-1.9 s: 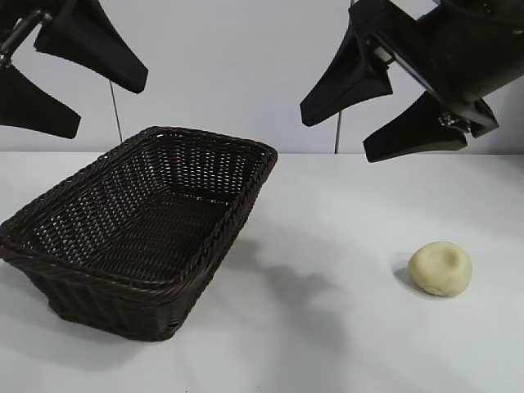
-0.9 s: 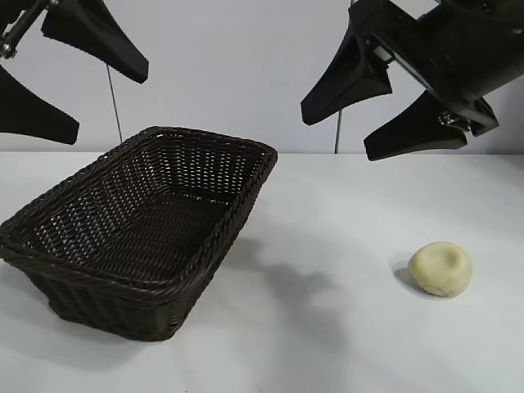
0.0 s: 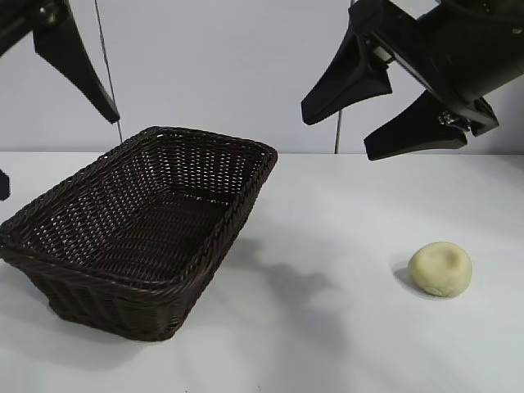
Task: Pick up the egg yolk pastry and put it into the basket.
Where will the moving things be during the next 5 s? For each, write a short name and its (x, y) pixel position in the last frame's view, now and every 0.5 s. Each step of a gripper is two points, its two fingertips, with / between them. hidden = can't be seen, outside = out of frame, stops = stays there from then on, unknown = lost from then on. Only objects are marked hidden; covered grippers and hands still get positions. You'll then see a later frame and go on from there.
dark brown wicker basket: (139, 232) (139, 232) (139, 232) (139, 232) (139, 232) (172, 236) (157, 221) (179, 182) (204, 197) (209, 224) (212, 249)
left gripper: (115, 121)/(5, 197) (102, 169)/(6, 246) (108, 202)/(18, 280) (113, 244)/(28, 321) (97, 283)/(50, 327) (88, 287)/(71, 309) (54, 247)/(41, 263) (59, 189)/(43, 200) (87, 192)/(70, 197) (96, 218)/(78, 222) (102, 242)/(82, 246)

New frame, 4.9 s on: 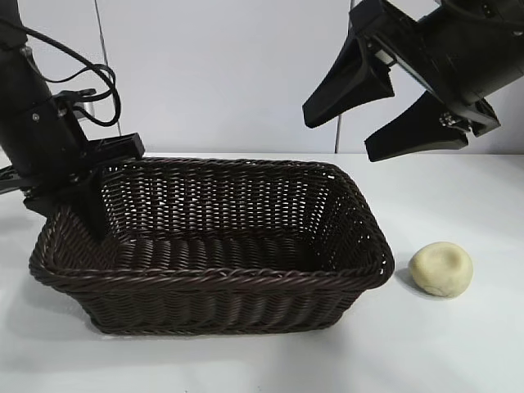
left gripper: (102, 241)/(83, 244) (83, 225)/(65, 229) (46, 185)/(33, 188) (9, 146)/(1, 147) outside outside outside outside outside outside outside
right gripper: (307, 124)/(369, 158) (307, 124)/(369, 158) (307, 124)/(369, 158) (307, 124)/(369, 158) (307, 124)/(369, 158) (306, 125)/(369, 159) (306, 126)/(368, 161) (306, 129)/(369, 163) (307, 131)/(370, 164) (307, 131)/(370, 164) (320, 142)/(386, 175)

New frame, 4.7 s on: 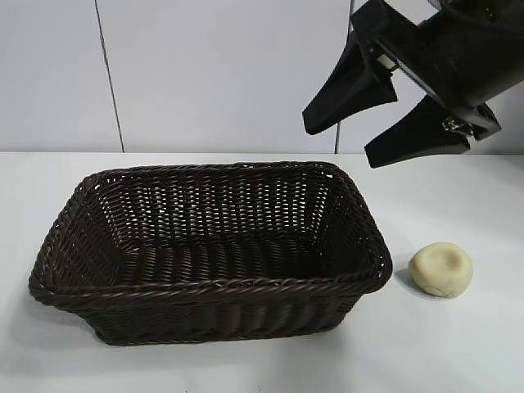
pale yellow egg yolk pastry: (440, 269) (440, 269) (440, 269) (440, 269) (440, 269) (446, 268) (441, 210) (405, 161) (279, 151) (223, 192) (219, 231)
right gripper: (307, 131)/(370, 165) (333, 149)/(401, 180) (412, 125)/(481, 158) (435, 179)/(504, 209) (422, 243)/(488, 272) (442, 263)/(472, 264) (439, 206)/(463, 203) (403, 157)/(429, 153) (279, 149)/(304, 144) (209, 182)/(247, 182) (181, 207)/(240, 213)

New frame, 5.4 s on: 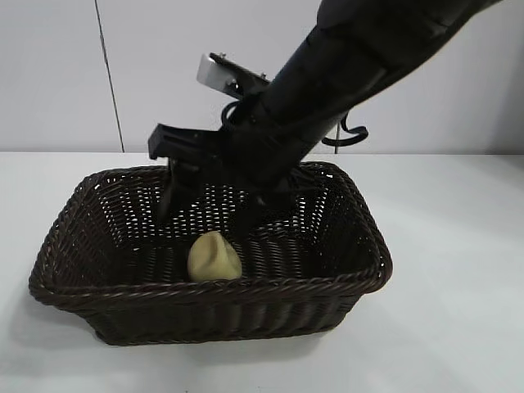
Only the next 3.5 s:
right gripper: (161, 224)/(235, 236) (227, 155)/(298, 160) (340, 120)/(409, 119) (458, 115)/(522, 112) outside outside outside outside

